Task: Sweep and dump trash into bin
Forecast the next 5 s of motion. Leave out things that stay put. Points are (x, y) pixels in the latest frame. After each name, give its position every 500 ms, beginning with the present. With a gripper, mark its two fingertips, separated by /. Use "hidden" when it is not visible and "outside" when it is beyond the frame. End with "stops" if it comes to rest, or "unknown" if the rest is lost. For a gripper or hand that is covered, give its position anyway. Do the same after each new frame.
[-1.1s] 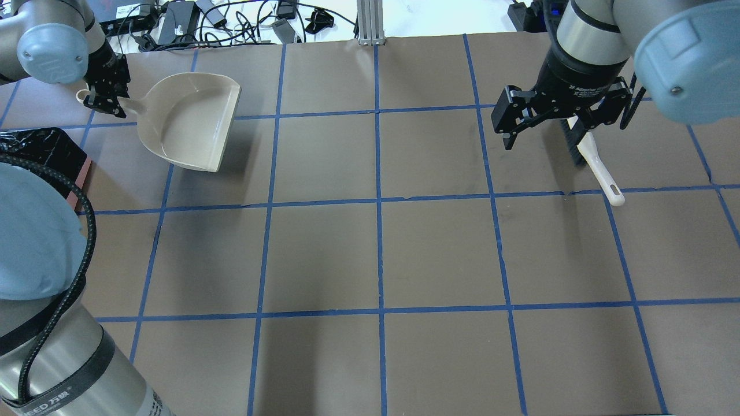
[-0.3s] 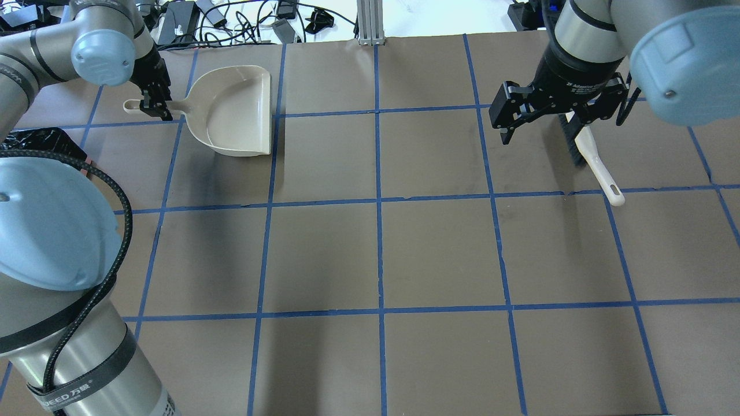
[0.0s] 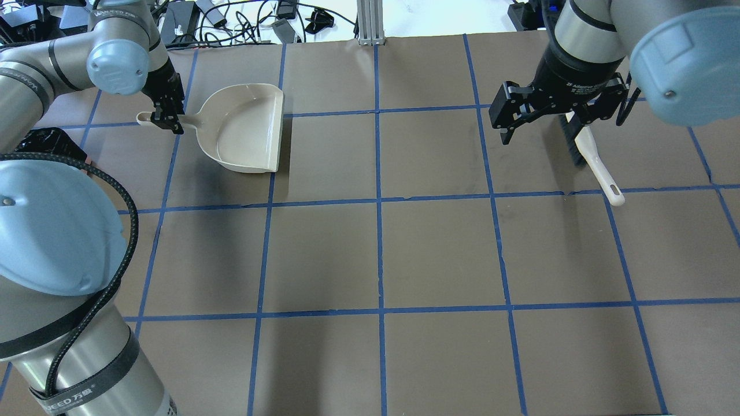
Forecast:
beige dustpan: (230, 127) (231, 149) (226, 154) (229, 151) (232, 149) stops
robot's left gripper: (180, 135)/(183, 124) (178, 153)/(182, 143) (172, 154)/(176, 144) (177, 149)/(180, 138) (180, 150)/(183, 139) (182, 152)/(187, 139) (166, 151)/(175, 122) (139, 121)/(146, 87) (119, 95)/(128, 57) (118, 80)/(152, 49) (136, 68)/(183, 45)

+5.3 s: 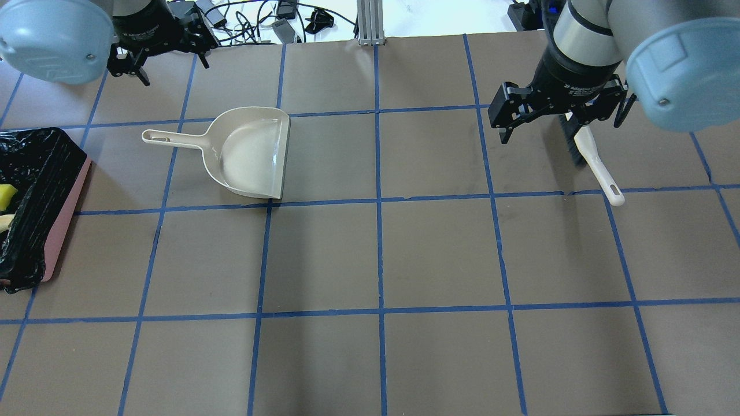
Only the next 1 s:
robot's left gripper: (150, 81)/(204, 65) (170, 102)/(228, 97) (201, 127)/(257, 127)

